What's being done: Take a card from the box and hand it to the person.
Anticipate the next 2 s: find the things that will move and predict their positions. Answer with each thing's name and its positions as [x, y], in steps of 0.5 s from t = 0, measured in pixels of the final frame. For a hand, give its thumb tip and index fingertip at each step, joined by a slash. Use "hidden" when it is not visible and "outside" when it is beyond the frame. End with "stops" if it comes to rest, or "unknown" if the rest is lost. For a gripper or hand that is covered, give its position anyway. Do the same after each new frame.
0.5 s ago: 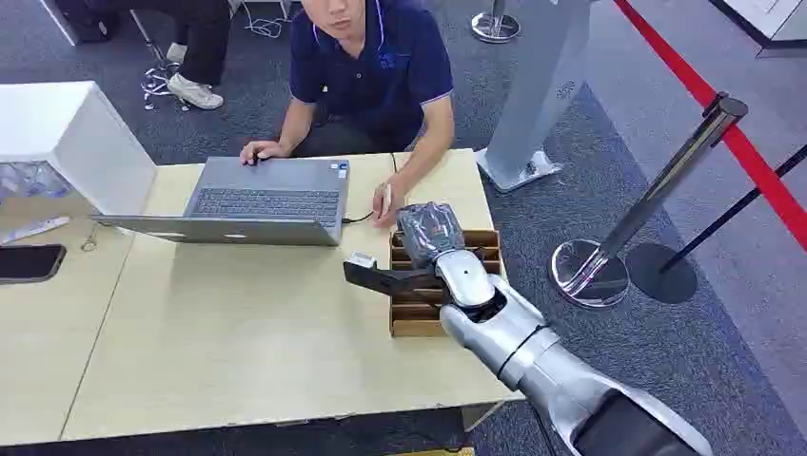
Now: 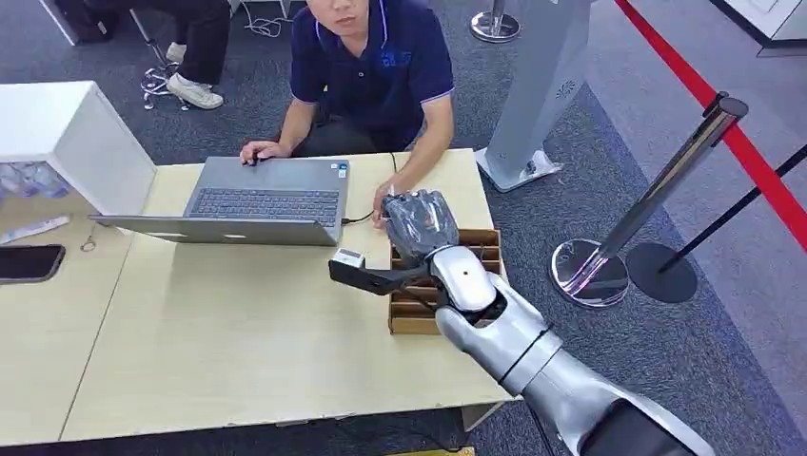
five-fingered robot hand: [388, 225]/[386, 208] [371, 193]/[368, 183] [384, 191]/[382, 180] [401, 207]/[399, 194] [401, 255]/[392, 194]
human hand on the right: [376, 217]/[380, 227] outside [369, 190]/[381, 212] [387, 195]/[395, 215] [401, 190]/[395, 209]

